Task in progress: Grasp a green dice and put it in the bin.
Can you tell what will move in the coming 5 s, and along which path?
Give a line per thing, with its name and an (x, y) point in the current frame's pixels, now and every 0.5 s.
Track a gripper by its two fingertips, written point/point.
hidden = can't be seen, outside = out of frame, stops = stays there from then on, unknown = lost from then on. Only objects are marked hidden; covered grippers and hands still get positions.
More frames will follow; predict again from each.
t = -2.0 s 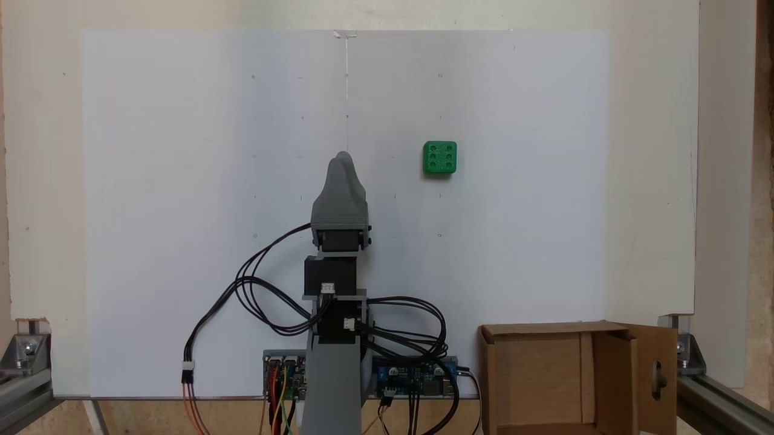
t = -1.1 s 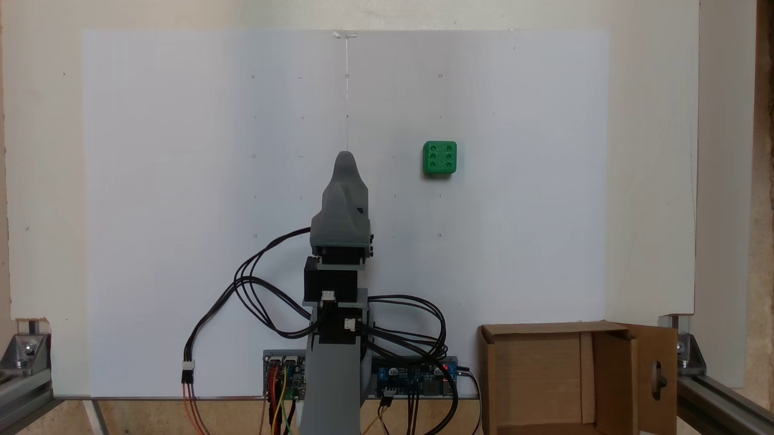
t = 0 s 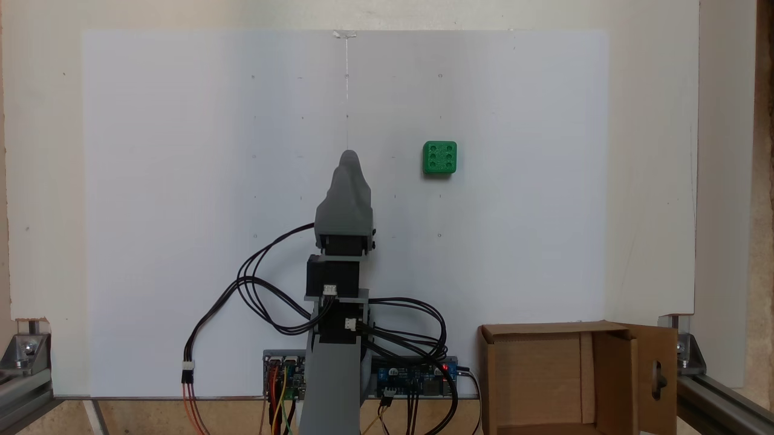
gripper: (341, 174)/(345, 162) (358, 101)/(358, 122) (411, 151)/(394, 192) (425, 196)/(403, 244) (458, 159)/(443, 211) (449, 139)/(439, 191) (447, 129)/(439, 179) (452, 122)/(444, 171) stops

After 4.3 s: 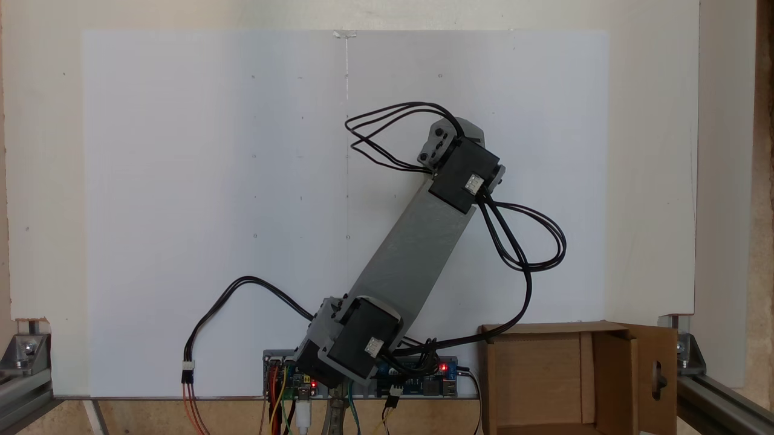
green dice: hidden hidden hidden hidden hidden hidden (439, 163) hidden (514, 225) (554, 343) (561, 384)
gripper: (452, 122)/(444, 171) (449, 122)/(442, 171) (448, 125)/(440, 172) (448, 123)/(441, 169) (448, 123)/(442, 166) (448, 132)/(442, 166) (447, 144)/(443, 166) (460, 134)/(455, 160) (506, 173)/(494, 198) (603, 355)/(574, 362) (590, 394)/(562, 394)

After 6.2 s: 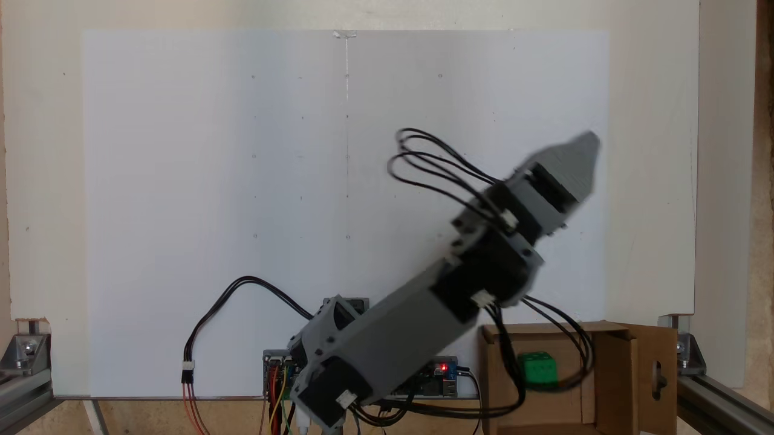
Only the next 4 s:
gripper: (612, 141)/(557, 177) (315, 26)/(323, 87) (334, 99)/(338, 140) (334, 110)/(339, 132) (326, 126)/(332, 128) (328, 148)/(334, 145) (332, 166)/(337, 159) stops

